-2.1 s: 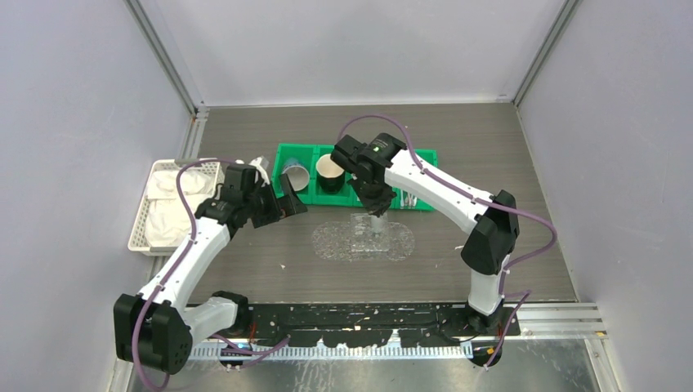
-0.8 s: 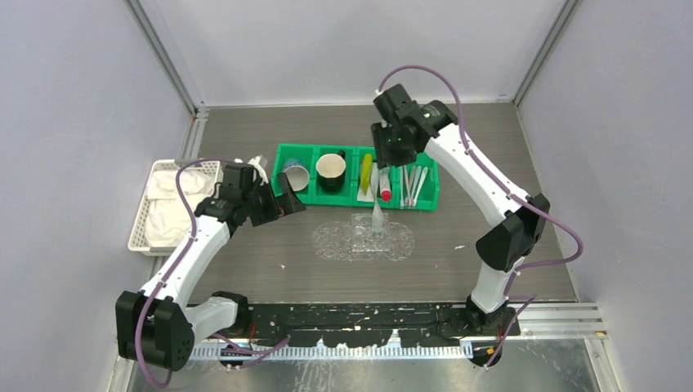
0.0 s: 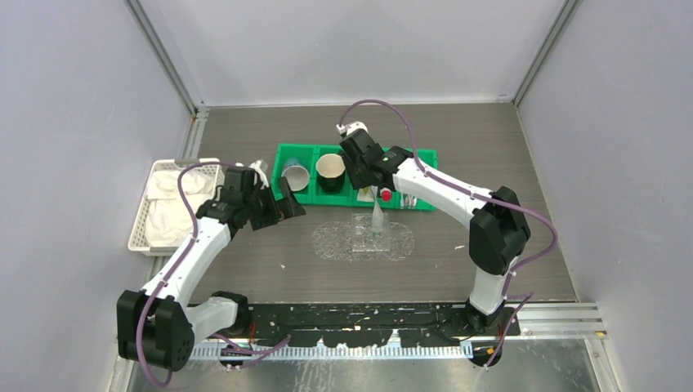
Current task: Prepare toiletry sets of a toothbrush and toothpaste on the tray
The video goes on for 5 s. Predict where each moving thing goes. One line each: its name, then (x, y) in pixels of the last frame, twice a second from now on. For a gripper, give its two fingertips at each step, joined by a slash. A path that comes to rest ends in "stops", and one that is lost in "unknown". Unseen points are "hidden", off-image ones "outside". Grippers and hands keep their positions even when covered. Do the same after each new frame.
yellow-green toothpaste tube: hidden hidden hidden hidden (361, 115) (358, 139) (355, 165) (352, 188) stops
robot's left gripper: (277, 221)/(303, 211) (277, 221)/(302, 211) (277, 220)/(302, 210) (277, 220)/(302, 210) (284, 168)/(307, 157) (309, 116)/(325, 101) (329, 169)/(355, 165) (323, 175)/(351, 172) stops
robot's right gripper: (357, 180)/(367, 175) (359, 184)/(366, 181) (362, 185)/(366, 183) (368, 184)/(368, 184) (367, 139)/(367, 139) (361, 204)/(361, 204) (356, 186)/(356, 186) (360, 189)/(360, 189) stops

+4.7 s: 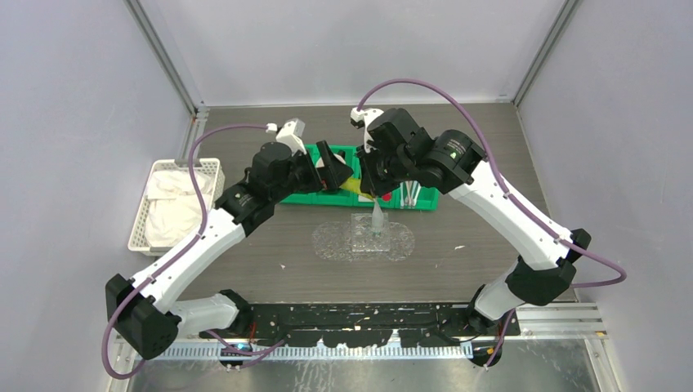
yellow-green toothpaste tube: (355, 187) (355, 188) (356, 194) (356, 200) (359, 208) (362, 219) (354, 234) (321, 277) (312, 291) stops
robot's left gripper: (325, 176)/(352, 172) (325, 179)/(352, 174) (310, 181)/(338, 176) (276, 206)/(307, 199) (278, 215)/(307, 209) (292, 213)/(319, 206) (310, 205)/(335, 197) (313, 206)/(338, 199) (301, 219)/(327, 212) (294, 242)/(317, 235) (297, 261)/(321, 257)
robot's right gripper: (364, 185)/(364, 185) (365, 186)/(365, 186) (366, 186)/(366, 186) (368, 193)/(368, 193) (364, 207)/(364, 206) (369, 214)/(369, 214) (362, 228)/(365, 226) (360, 220)/(365, 217) (362, 271)/(371, 265) (344, 299)/(356, 295) (340, 294)/(351, 296)

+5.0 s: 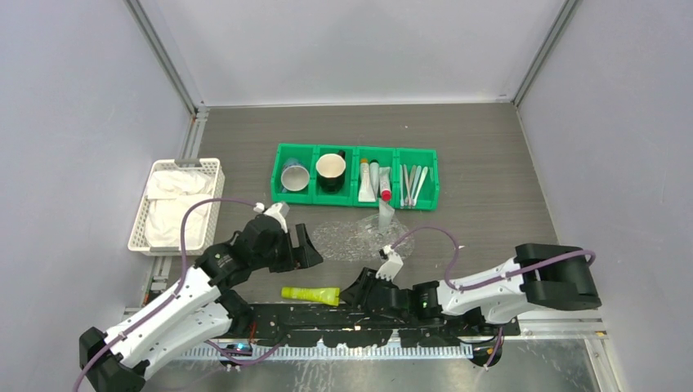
pale grey toothpaste tube: (386, 214) (386, 214) (386, 214) (386, 214) hidden hidden hidden hidden (376, 220) (371, 218) (368, 217)
yellow-green toothpaste tube: (311, 295) (310, 292) (308, 293) (307, 263) (336, 237) (367, 227) (376, 223) (372, 225) (364, 224) (356, 222) (353, 223)
clear plastic holder: (380, 232) (380, 232) (380, 232) (380, 232) hidden (382, 234) (382, 234) (382, 235) (375, 234) (368, 232) (365, 232)
robot's left gripper: (297, 261)/(321, 257) (295, 263)/(319, 259) (293, 264)/(317, 260) (293, 261)/(317, 256) (294, 258)/(320, 253) (318, 254)/(343, 248) (337, 247)/(360, 239) (341, 241)/(364, 233) (336, 237)/(359, 229) (327, 240)/(351, 232) (326, 240)/(350, 232)
robot's right gripper: (340, 294)/(351, 296) (326, 292)/(333, 296) (326, 296)/(326, 296) (311, 261)/(312, 261) (356, 215)/(357, 215) (390, 200)/(390, 200) (372, 206)/(372, 205) (369, 208)/(370, 207) (363, 211)/(363, 210) (355, 208)/(355, 207) (355, 211)/(356, 211)

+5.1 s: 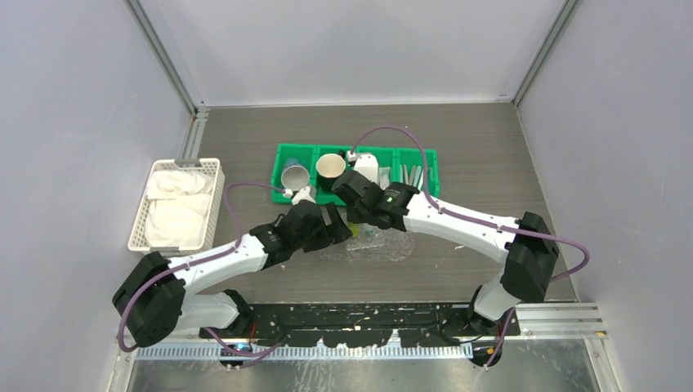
white toothpaste tube with dark cap: hidden hidden (375, 179) (375, 179) (375, 179) (375, 179) (375, 179) hidden hidden (389, 135) (379, 197)
robot's left gripper: (326, 240)/(350, 232) (324, 242)/(349, 234) (322, 241)/(347, 233) (308, 240)/(336, 232) (297, 236)/(325, 227) (298, 241)/(326, 232) (300, 242)/(328, 233) (300, 243)/(328, 234) (300, 242)/(327, 233) (297, 226)/(326, 218) (328, 161)/(358, 156)
robot's right gripper: (354, 211)/(355, 211) (353, 213)/(361, 212) (349, 192)/(371, 190) (398, 144)/(418, 147) (370, 164)/(385, 164) (380, 185)/(391, 185) (375, 185)/(384, 184) (373, 190)/(381, 189) (380, 189)/(380, 189) (398, 149)/(399, 149) (392, 218)/(392, 218)

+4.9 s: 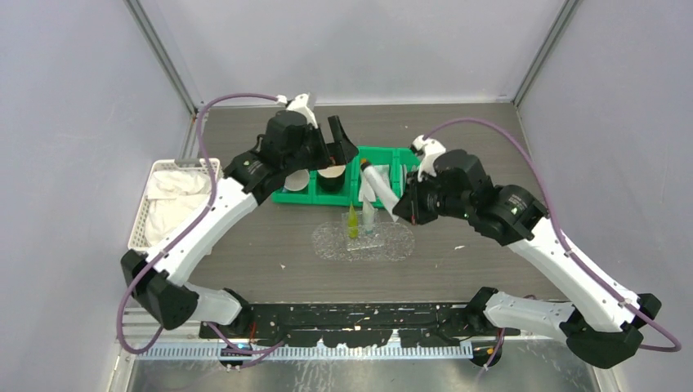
white toothpaste tube with dark cap: (381, 191) (361, 223) (350, 219) (350, 219) (352, 217) (358, 219) (363, 224) (360, 225) (358, 226) stops
robot's left gripper: (326, 155)/(357, 150) (320, 200)/(350, 197) (309, 203)/(339, 200) (310, 210)/(339, 207) (301, 219)/(331, 215) (266, 217)/(298, 211) (261, 225)/(294, 220) stops
robot's right gripper: (394, 209)/(395, 209) (376, 240)/(376, 240) (367, 221)/(368, 220) (364, 215)/(364, 215) (359, 208)/(360, 208) (363, 207)/(363, 207) (366, 212)/(366, 212) (361, 214)/(361, 213) (359, 217)/(359, 217) stops

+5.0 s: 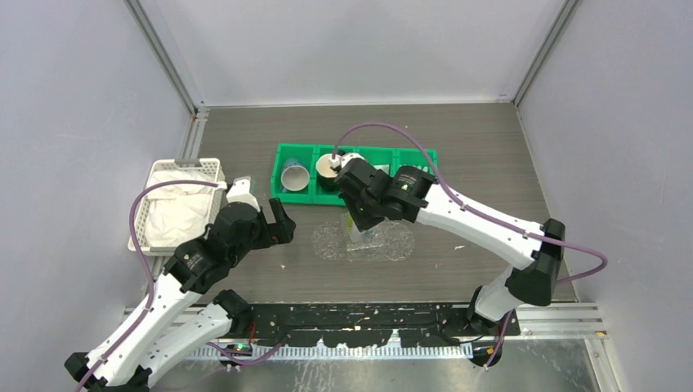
robot's right gripper: (358, 222)/(358, 222) (352, 224)/(352, 224) (342, 227)/(361, 217) (396, 140)/(415, 139) (371, 161)/(386, 163) (368, 167)/(380, 171) (368, 190)/(381, 193) (366, 186)/(378, 188) (369, 179)/(382, 180) (378, 175)/(392, 174) (382, 181)/(393, 178)

